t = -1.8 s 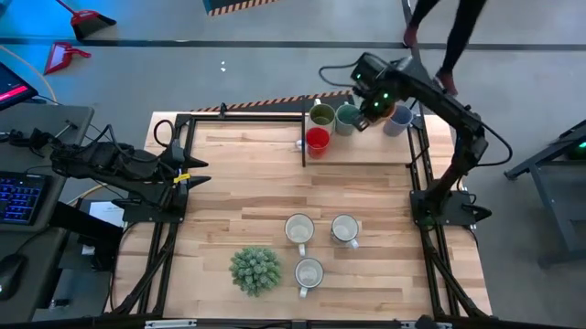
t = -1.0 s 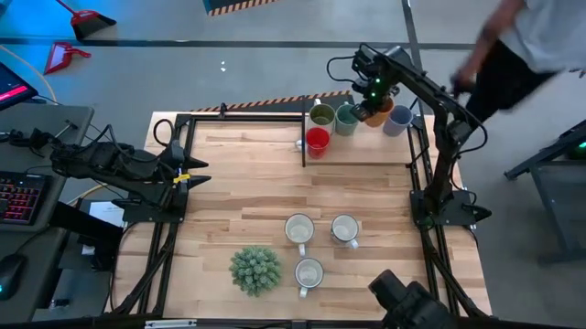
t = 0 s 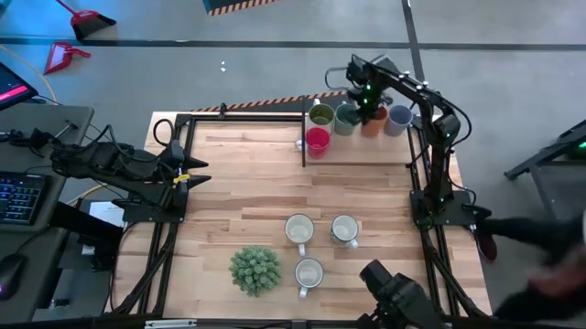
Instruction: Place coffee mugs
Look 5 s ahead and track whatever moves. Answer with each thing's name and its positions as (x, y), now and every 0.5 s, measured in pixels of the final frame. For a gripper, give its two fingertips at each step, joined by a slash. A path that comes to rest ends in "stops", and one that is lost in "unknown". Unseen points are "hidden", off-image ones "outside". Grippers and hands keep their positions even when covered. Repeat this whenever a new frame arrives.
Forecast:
robot's left gripper: (210, 166)/(212, 177) (209, 164)/(213, 175) (210, 164)/(213, 175) (210, 164)/(213, 175) (210, 164)/(213, 175) (210, 164)/(213, 175) (210, 164)/(213, 175) (210, 164)/(213, 175) (216, 166)/(218, 177) (257, 170)/(261, 182) (286, 185)/(291, 197)
robot's right gripper: (365, 125)/(365, 125) (363, 125)/(363, 125) (364, 126)/(364, 126) (363, 130)/(363, 130) (364, 127)/(365, 127) (362, 131)/(366, 128) (365, 125)/(370, 122) (362, 124)/(367, 121) (376, 145)/(378, 140) (376, 166)/(376, 160) (371, 172)/(371, 165)

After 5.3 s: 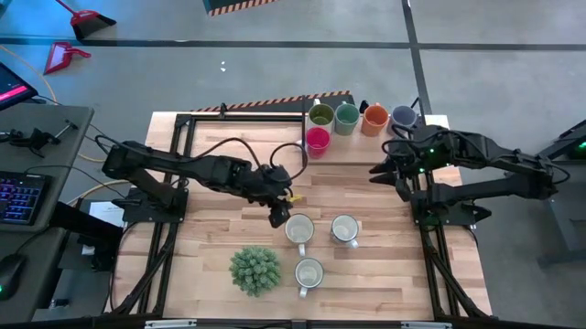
cream mug with white handle: (299, 231) (299, 231) (298, 231) (297, 231) (296, 231) (301, 214) (313, 190) (327, 184) (329, 185) (325, 192) (322, 194)
robot's left gripper: (288, 194)/(293, 205) (286, 207)/(293, 216) (284, 212)/(290, 221) (283, 218)/(290, 228) (288, 216)/(292, 223) (296, 203)/(296, 203) (308, 177)/(308, 177) (324, 170)/(324, 170) (324, 172)/(324, 173) (321, 179)/(321, 179) (316, 180)/(316, 180)

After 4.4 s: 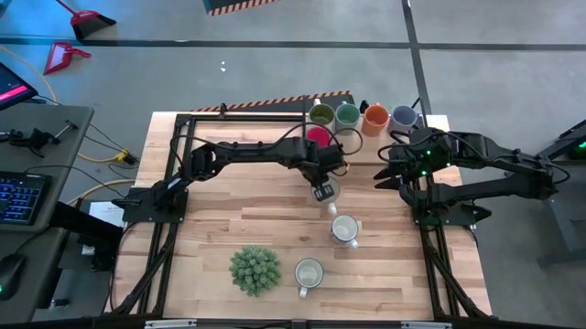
robot's left gripper: (321, 179)/(321, 179) (316, 180)/(317, 180) (313, 182)/(314, 182) (314, 184)/(314, 184) (314, 186)/(314, 186) (314, 185)/(315, 188) (310, 183)/(313, 190) (299, 168)/(302, 177) (253, 155)/(255, 165) (234, 187)/(235, 195) (250, 194)/(250, 202)
robot's right gripper: (375, 187)/(375, 180) (375, 187)/(375, 180) (375, 187)/(375, 180) (375, 187)/(375, 180) (375, 187)/(375, 180) (376, 188)/(375, 182) (376, 190)/(375, 183) (373, 190)/(372, 183) (387, 179)/(388, 172) (377, 188)/(379, 182) (331, 187)/(332, 182)

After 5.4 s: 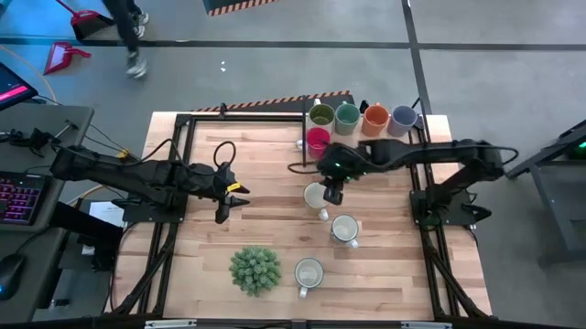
cream mug with white handle: (318, 198) (318, 198) (318, 198) (318, 198) (315, 197) (314, 193) (329, 180) (344, 164) (348, 150) (348, 142) (347, 143)
robot's right gripper: (320, 184)/(322, 177) (320, 188)/(320, 182) (318, 190)/(319, 184) (317, 192)/(318, 186) (313, 190)/(314, 188) (310, 184)/(311, 184) (336, 165)/(336, 165) (350, 160)/(350, 160) (355, 139)/(355, 139) stops

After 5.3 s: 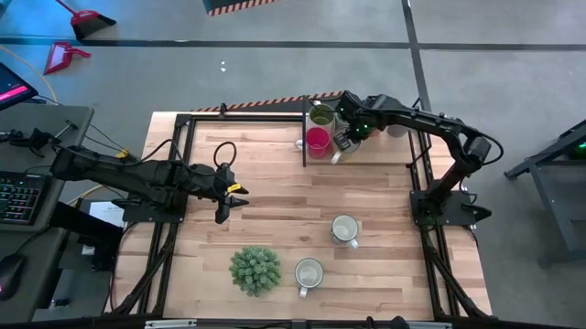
robot's right gripper: (352, 137)/(352, 137) (353, 138)/(353, 138) (352, 138)/(353, 137) (350, 136)/(351, 135) (349, 136)/(353, 134) (349, 135)/(354, 132) (348, 120)/(353, 116) (350, 143)/(354, 138) (353, 197)/(357, 191) (345, 219)/(349, 213) (342, 223)/(346, 217)

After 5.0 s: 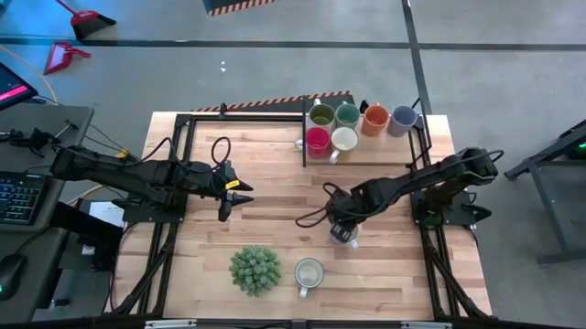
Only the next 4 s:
white mug with dark rim: (344, 230) (344, 230) (344, 227) (355, 209) (369, 188) (383, 166) (394, 149) (394, 139) (384, 134)
robot's right gripper: (343, 222)/(346, 217) (343, 224)/(348, 220) (344, 219)/(345, 219) (349, 209)/(349, 209) (370, 184)/(370, 184) (387, 157)/(387, 157) (403, 141)/(403, 141) (407, 135)/(407, 135) (391, 133)/(391, 133)

